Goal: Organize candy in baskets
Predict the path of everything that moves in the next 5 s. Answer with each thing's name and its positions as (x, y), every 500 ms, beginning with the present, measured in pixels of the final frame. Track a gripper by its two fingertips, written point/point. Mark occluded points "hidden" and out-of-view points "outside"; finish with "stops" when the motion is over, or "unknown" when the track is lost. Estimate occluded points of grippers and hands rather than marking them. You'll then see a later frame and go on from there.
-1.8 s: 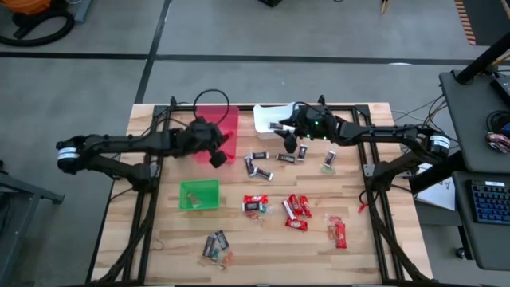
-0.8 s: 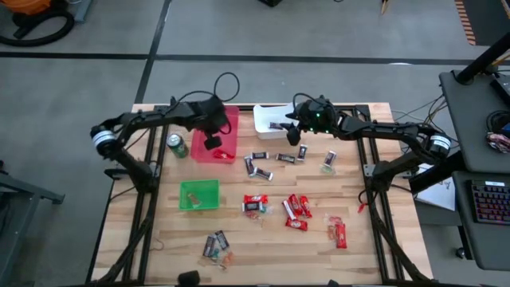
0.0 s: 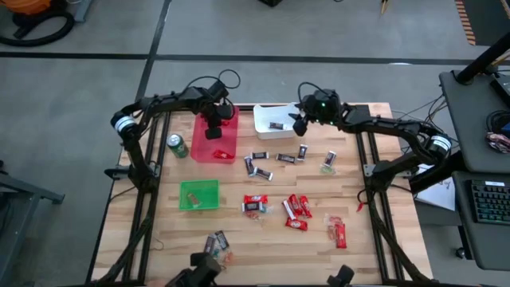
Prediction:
robot's left gripper: (219, 124)/(219, 125) (219, 121)/(219, 124) (225, 130)/(226, 134) (218, 149)/(218, 149) (220, 144)/(220, 144) (228, 146)/(228, 146) (237, 143)/(237, 143) (242, 143)/(242, 143) (247, 155)/(247, 155) (249, 161)/(249, 161) (249, 161)/(249, 161)
robot's right gripper: (289, 113)/(294, 106) (293, 110)/(298, 103) (293, 108)/(298, 103) (290, 115)/(293, 108) (282, 151)/(283, 143) (287, 160)/(288, 153) (289, 160)/(291, 152) (285, 163)/(287, 154) (286, 162)/(286, 159) (285, 160)/(285, 158) (284, 158)/(284, 158)

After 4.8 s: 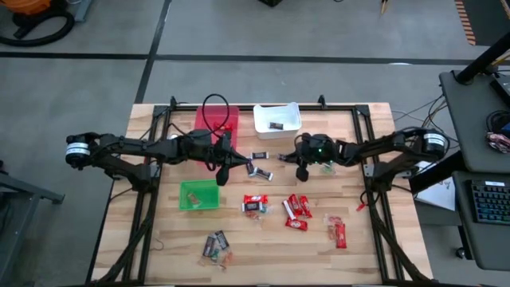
brown Hershey's bar: (285, 158) (283, 159) (280, 159) (280, 160) (278, 160) (278, 163) (275, 162) (271, 163) (267, 165) stops
robot's left gripper: (249, 162)/(249, 162) (250, 164)/(250, 164) (252, 167)/(252, 167) (252, 167)/(252, 168) (252, 167)/(252, 167) (252, 167)/(252, 168) (256, 171)/(256, 171) (258, 165)/(259, 171) (262, 162)/(263, 168) (262, 164)/(262, 164) (255, 164)/(255, 164)
robot's right gripper: (284, 158)/(285, 158) (283, 161)/(283, 161) (279, 159)/(280, 158) (277, 161)/(281, 153) (279, 162)/(280, 160) (278, 161)/(278, 161) (272, 158)/(272, 158) (268, 161)/(268, 161) (264, 163)/(264, 163) (264, 164)/(264, 163) (267, 164)/(269, 153)

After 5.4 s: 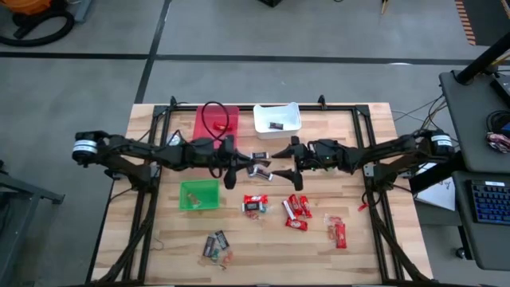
brown Hershey's bar: (262, 163) (267, 162) (267, 161) (268, 143) (271, 114) (276, 112) (279, 113) (279, 119) stops
robot's left gripper: (255, 162)/(255, 162) (260, 162)/(260, 162) (260, 162)/(260, 163) (248, 155)/(249, 159) (224, 124)/(225, 128) (222, 128)/(224, 130) (222, 130)/(224, 131) (222, 130)/(224, 132) (227, 137)/(229, 139) (239, 173)/(239, 177) (250, 193)/(250, 197)
robot's right gripper: (271, 171)/(271, 158) (267, 170)/(266, 159) (267, 163)/(267, 162) (270, 145)/(270, 145) (276, 114)/(276, 114) (282, 113)/(282, 113) (280, 112)/(280, 112) (276, 113)/(280, 110) (272, 126)/(274, 121) (284, 179)/(284, 173) (288, 189)/(289, 183)

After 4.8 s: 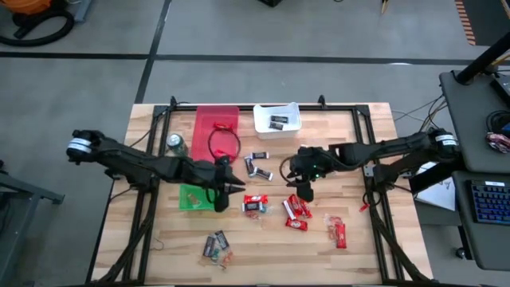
robot's left gripper: (245, 186)/(245, 190) (243, 208)/(243, 213) (252, 206)/(252, 214) (254, 201)/(254, 210) (254, 202)/(254, 211) (254, 204)/(254, 209) (253, 204)/(253, 206) (248, 209)/(247, 211) (246, 205)/(244, 215) (247, 207)/(246, 216) (246, 211)/(246, 214)

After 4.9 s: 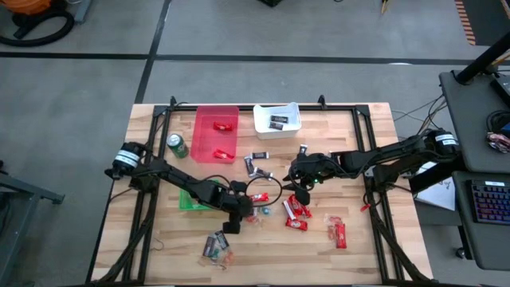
robot's left gripper: (246, 210)/(245, 215) (246, 211)/(246, 211) (245, 209)/(245, 209) (244, 206)/(244, 206) (243, 204)/(243, 208) (243, 201)/(241, 209) (242, 205)/(242, 207) (243, 205)/(243, 205) (245, 205)/(245, 205) stops
robot's right gripper: (282, 188)/(283, 181) (280, 187)/(281, 181) (275, 190)/(276, 186) (275, 196)/(277, 192) stops

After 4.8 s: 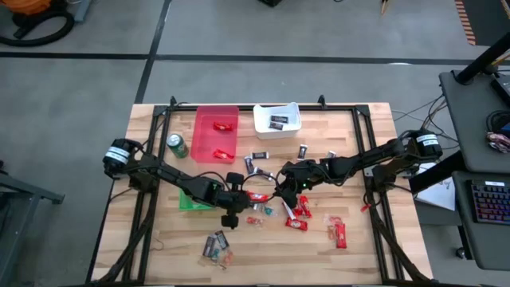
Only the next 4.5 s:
robot's left gripper: (245, 201)/(245, 201) (246, 200)/(246, 200) (247, 196)/(247, 196) (239, 192)/(239, 192) (231, 187)/(231, 187) (232, 185)/(232, 185) (232, 185)/(232, 185) (232, 186)/(232, 186) (237, 189)/(237, 189) (236, 188)/(236, 188)
robot's right gripper: (273, 194)/(274, 190) (273, 194)/(274, 190) (271, 189)/(272, 184) (261, 189)/(262, 183) (251, 194)/(251, 188) stops

